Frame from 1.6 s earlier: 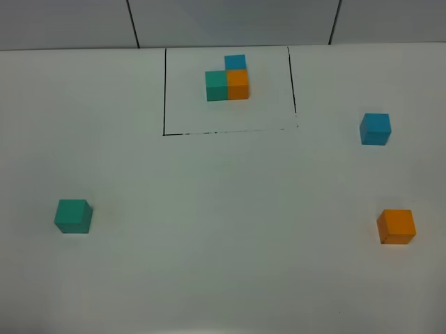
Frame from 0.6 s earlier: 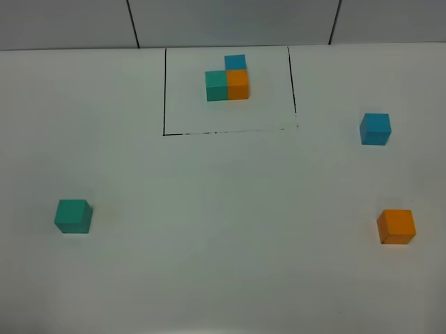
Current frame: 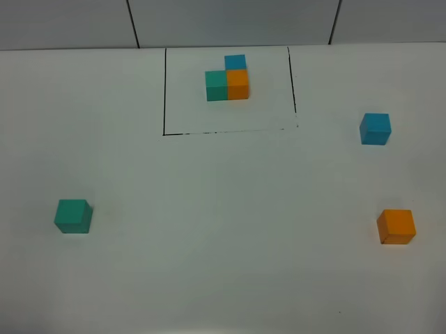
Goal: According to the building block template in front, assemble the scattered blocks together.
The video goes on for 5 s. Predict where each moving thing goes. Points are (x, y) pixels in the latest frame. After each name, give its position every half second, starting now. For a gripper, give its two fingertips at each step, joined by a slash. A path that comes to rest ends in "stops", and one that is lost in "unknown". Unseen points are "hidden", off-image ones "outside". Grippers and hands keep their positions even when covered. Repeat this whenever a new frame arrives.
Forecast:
blue block: (376, 129) (376, 129) (376, 129) (376, 129) (376, 129) (378, 129) (383, 131) (346, 134) (279, 160) (254, 167) (242, 167)
right gripper: outside outside (364, 130)/(417, 123) (359, 129)/(412, 122) (358, 126)/(408, 122) (363, 128)/(407, 126) (369, 136)/(401, 134) (338, 145)/(358, 136) (283, 175)/(283, 155) (259, 182)/(255, 160) (244, 182)/(242, 161)

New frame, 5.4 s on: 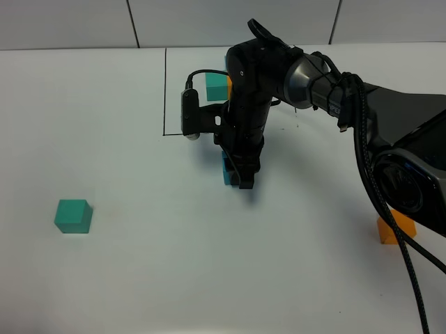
orange block: (397, 227) (397, 227) (397, 227) (397, 227) (397, 227) (397, 227) (397, 227) (397, 227) (397, 227) (389, 226) (300, 221)
right gripper: (236, 183)/(235, 161) (235, 186)/(235, 164) (236, 187)/(236, 162) (253, 188)/(257, 151) (298, 169)/(331, 136) (373, 198)/(422, 185) (391, 224)/(443, 221) (380, 234)/(433, 233) (381, 239)/(429, 237) (379, 237)/(412, 237) (287, 230)/(319, 229)

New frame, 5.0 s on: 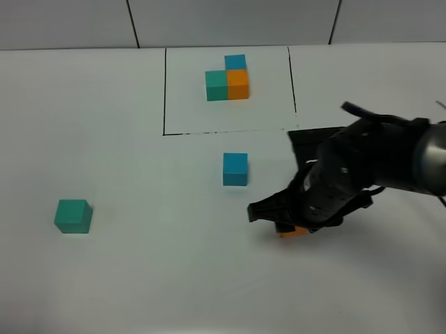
orange block: (293, 221) (245, 201) (239, 198) (236, 197) (235, 193) (235, 190) stops
right gripper: (280, 230)/(311, 228) (229, 210)/(261, 208) (223, 206)/(255, 204) (220, 206)/(252, 204) (218, 201)/(251, 201) (219, 198)/(251, 198) (219, 199)/(251, 198) (217, 200)/(253, 198) (208, 202)/(270, 195) (230, 179)/(293, 162) (347, 157)/(400, 145)

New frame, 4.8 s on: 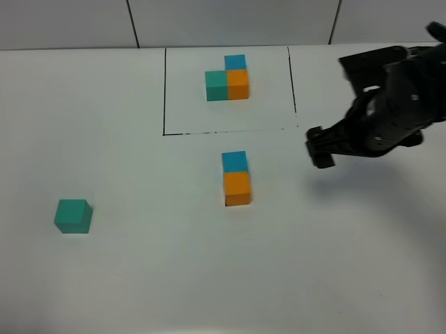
right gripper: (323, 166)/(380, 151) (400, 137)/(443, 131) (445, 127)/(445, 125) outside outside outside outside outside outside outside outside

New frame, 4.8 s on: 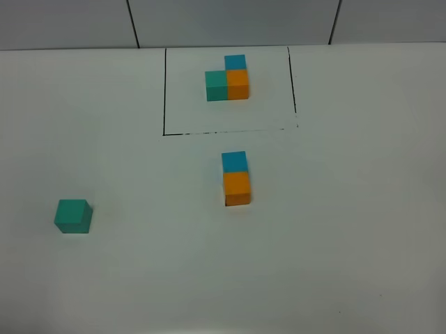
left gripper: outside outside outside outside outside outside outside outside (14, 212)/(74, 215) (21, 207)/(78, 208) (27, 214)/(80, 215)

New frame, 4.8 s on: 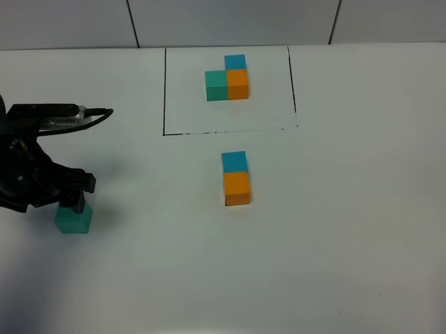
green block: (73, 216) (72, 216) (71, 216) (70, 216) (120, 198) (160, 182) (182, 185) (194, 180) (198, 190) (201, 190) (203, 188)
left gripper: (23, 212)/(79, 212) (34, 218)/(81, 219) (44, 225)/(83, 226) (55, 232)/(85, 233) (110, 195)/(124, 217) (154, 176)/(159, 202) (179, 178)/(178, 202) (192, 173)/(190, 198) (196, 183)/(194, 208) (198, 183)/(197, 208) (200, 181)/(199, 206)

